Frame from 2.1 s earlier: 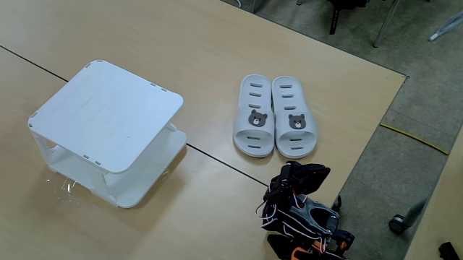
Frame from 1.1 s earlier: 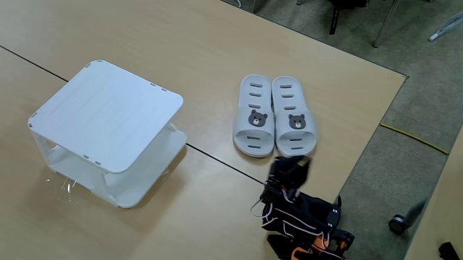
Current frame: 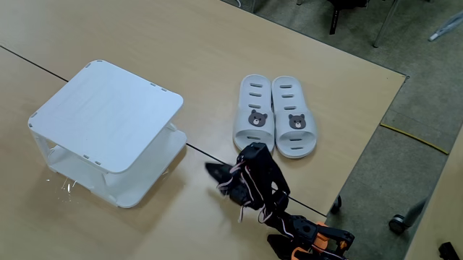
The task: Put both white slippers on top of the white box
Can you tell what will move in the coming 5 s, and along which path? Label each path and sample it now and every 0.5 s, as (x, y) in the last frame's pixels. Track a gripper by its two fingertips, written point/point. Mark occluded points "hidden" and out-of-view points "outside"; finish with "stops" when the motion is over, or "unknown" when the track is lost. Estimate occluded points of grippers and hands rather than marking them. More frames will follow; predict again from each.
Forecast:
white slipper with bear face: (254, 116) (254, 116) (254, 116) (254, 116) (254, 116) (254, 116) (255, 116) (255, 108) (257, 74) (246, 47) (183, 85)
black robot gripper: (205, 162)/(206, 168) (255, 135)/(253, 143) (255, 134)/(253, 142) (254, 121)/(250, 130) (252, 116)/(246, 130) (255, 110)/(250, 127) (258, 105)/(254, 125) (259, 97)/(257, 111) (262, 62)/(260, 75) (255, 38)/(253, 52) (192, 72)/(192, 82)

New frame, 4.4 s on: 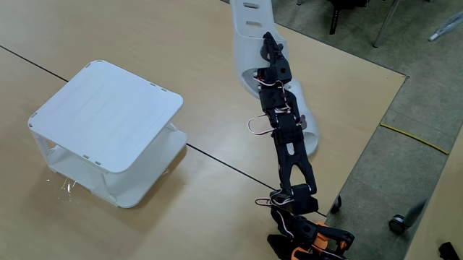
white slipper with bear face: (258, 39) (195, 78) (132, 116) (101, 130) (90, 127) stops
black robot gripper: (268, 32)/(265, 45) (205, 65)/(204, 76) (142, 98)/(144, 106) (109, 110)/(111, 117) (95, 108)/(98, 115) (95, 105)/(101, 122) (99, 112)/(105, 126) (103, 111)/(110, 128) (112, 113)/(118, 131) (135, 118)/(137, 134) (171, 123)/(170, 139)

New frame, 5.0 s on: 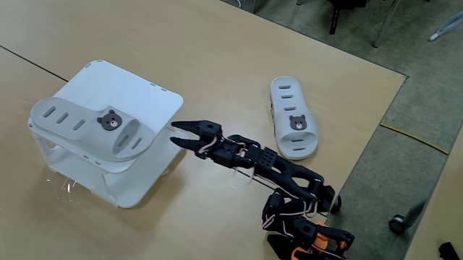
white slipper with bear face: (294, 118) (294, 118) (294, 118) (294, 118) (294, 118) (294, 118) (294, 118) (293, 118) (293, 117) (298, 99) (306, 64)
black robot gripper: (171, 123)/(170, 139) (204, 104)/(203, 110) (234, 116)/(233, 122) (265, 128)/(263, 134) (288, 134)/(286, 141) (297, 133)/(295, 141) (301, 124)/(298, 135) (300, 112)/(296, 127) (298, 106)/(296, 120) (303, 87)/(301, 99) (311, 49)/(308, 61)

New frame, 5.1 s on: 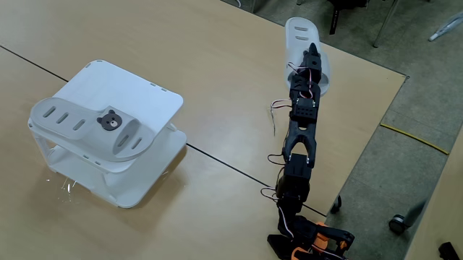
white slipper with bear face: (307, 58) (299, 48) (275, 25) (199, 56) (136, 83) (128, 94) (125, 92) (122, 95) (119, 98) stops
black robot gripper: (313, 43)/(310, 54) (305, 34)/(302, 45) (281, 12)/(279, 24) (209, 39)/(209, 49) (148, 64)/(149, 72) (133, 73)/(135, 81) (129, 73)/(132, 81) (124, 78)/(127, 89) (120, 80)/(126, 97) (122, 83)/(127, 99) (123, 86)/(129, 101)

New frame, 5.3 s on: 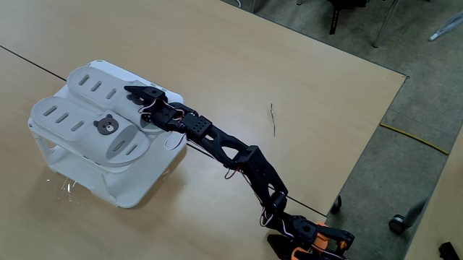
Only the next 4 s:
black robot gripper: (124, 87)/(130, 102) (126, 86)/(131, 103) (127, 86)/(132, 104) (128, 86)/(133, 106) (137, 87)/(141, 108) (156, 88)/(158, 112) (207, 101)/(209, 123) (278, 123)/(282, 138) (335, 139)/(340, 151)

